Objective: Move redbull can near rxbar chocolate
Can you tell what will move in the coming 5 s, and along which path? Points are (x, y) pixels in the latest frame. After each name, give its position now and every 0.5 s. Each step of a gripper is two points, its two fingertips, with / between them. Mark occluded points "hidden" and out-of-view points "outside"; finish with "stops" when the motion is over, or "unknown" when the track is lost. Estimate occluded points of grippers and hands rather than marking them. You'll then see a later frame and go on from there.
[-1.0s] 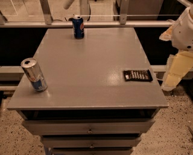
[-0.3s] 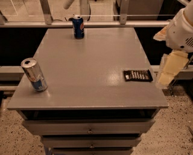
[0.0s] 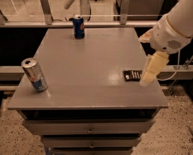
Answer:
silver and blue Red Bull can: (34, 75) (34, 75) (34, 75) (34, 75) (34, 75) (34, 75) (34, 75) (34, 75) (34, 73) (48, 63) (62, 53)
robot gripper: (143, 84)/(139, 40) (117, 80)/(115, 40) (104, 79)/(102, 39) (87, 76)/(85, 38) (69, 76)/(67, 41) (53, 79)/(50, 47) (43, 84)/(38, 53) (34, 87)/(32, 57) (27, 79)/(30, 62) (41, 69)/(44, 52) (55, 58)/(58, 42)

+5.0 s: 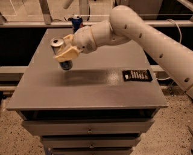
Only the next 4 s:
silver and blue Red Bull can: (62, 53) (87, 46) (113, 39) (124, 45) (134, 51) (137, 52) (139, 52) stops
robot gripper: (55, 58)/(58, 42) (81, 51)/(85, 35) (107, 43)/(112, 28) (117, 49)/(123, 35) (127, 54)/(135, 42) (129, 55)/(137, 44) (131, 55)/(139, 44) (133, 65)/(143, 42) (141, 73)/(152, 43)

